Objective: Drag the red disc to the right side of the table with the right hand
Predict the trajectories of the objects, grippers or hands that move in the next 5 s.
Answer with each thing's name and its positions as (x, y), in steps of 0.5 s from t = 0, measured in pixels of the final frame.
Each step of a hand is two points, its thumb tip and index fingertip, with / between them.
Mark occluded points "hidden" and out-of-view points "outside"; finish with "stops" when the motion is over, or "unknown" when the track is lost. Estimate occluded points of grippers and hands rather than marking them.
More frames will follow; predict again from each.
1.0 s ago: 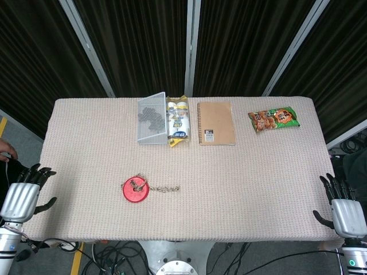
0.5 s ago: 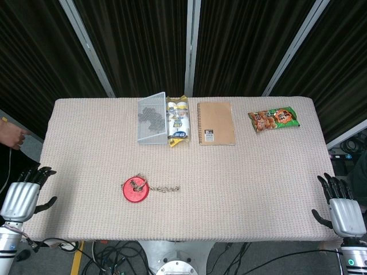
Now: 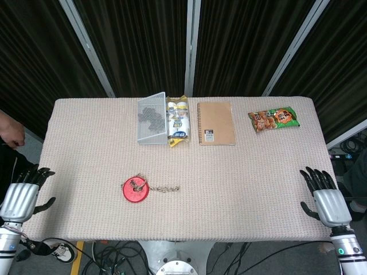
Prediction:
red disc with cord: (135, 190) (135, 190) (135, 190) (135, 190) (135, 190) (139, 190) (147, 191) (162, 192) (240, 182) (269, 182) (269, 182)
left robot hand: (54, 198)/(54, 173) (51, 198)/(50, 173) (46, 199)/(45, 175) (42, 200)/(40, 175) (40, 200)/(38, 176) (39, 201)/(37, 176) (40, 201)/(38, 177) (42, 201)/(40, 177) (46, 202)/(46, 178) stops
right robot hand: (302, 203)/(300, 171) (244, 194)/(231, 165) (198, 198)/(180, 173) (182, 200)/(166, 176) (178, 199)/(163, 178) (181, 194)/(169, 178) (190, 184)/(185, 178) (243, 179)/(238, 171) (330, 184)/(327, 178) (354, 184)/(352, 176) (277, 173)/(273, 165)
human hand: (16, 148)/(24, 144) (5, 160)/(7, 160) outside (3, 134)/(6, 133) (7, 146)/(11, 146) (10, 163)/(14, 161) (9, 151)/(13, 150) (5, 139)/(10, 137) (9, 168)/(15, 167) (10, 154)/(14, 153) (7, 147)/(11, 147)

